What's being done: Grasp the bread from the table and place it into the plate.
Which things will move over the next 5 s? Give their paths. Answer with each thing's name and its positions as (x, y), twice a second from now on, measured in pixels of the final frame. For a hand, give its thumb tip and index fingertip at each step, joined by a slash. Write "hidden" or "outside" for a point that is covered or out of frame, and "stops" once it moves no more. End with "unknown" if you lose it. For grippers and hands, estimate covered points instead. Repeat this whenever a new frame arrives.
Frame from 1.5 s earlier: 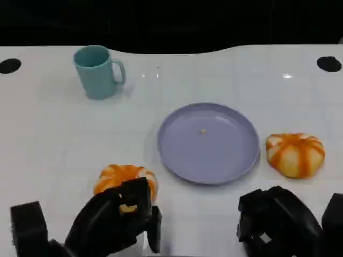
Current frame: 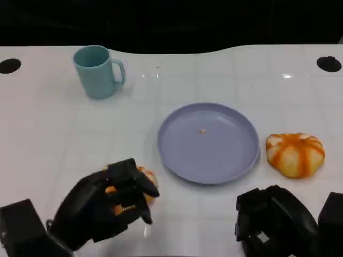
orange-striped bread bun: (126, 191) (126, 191) (126, 191) (126, 191) (126, 190) (127, 187) (130, 185) (124, 165) (143, 146) (172, 135) (191, 138)
left robot hand: (150, 222)/(158, 195) (129, 224)/(144, 164) (120, 224)/(141, 148) (125, 221)/(149, 154) (121, 215)/(145, 166) (128, 211)/(144, 171) (131, 206)/(143, 175) (125, 191)/(136, 162) (141, 173)/(152, 142) (170, 161)/(181, 131) (188, 160)/(202, 126)
right robot hand: (247, 254)/(238, 239) (245, 252)/(236, 237) (244, 252)/(236, 238) (245, 254)/(237, 239) (245, 254)/(237, 240) (245, 254)/(237, 239) (245, 254)/(237, 240) (243, 254)/(234, 239) (244, 255)/(235, 240) (246, 255)/(236, 246) (248, 256)/(236, 249)

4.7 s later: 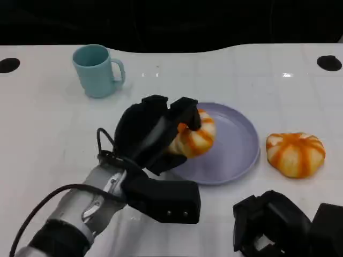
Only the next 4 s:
orange-striped bread bun: (187, 133) (194, 142) (201, 150) stops
left robot hand: (184, 158)/(196, 128) (190, 162)/(207, 125) (196, 166)/(218, 122) (196, 171)/(214, 120) (188, 189)/(199, 140) (176, 216)/(177, 175) (163, 242)/(156, 210) (159, 249)/(151, 214) (160, 248)/(151, 213)

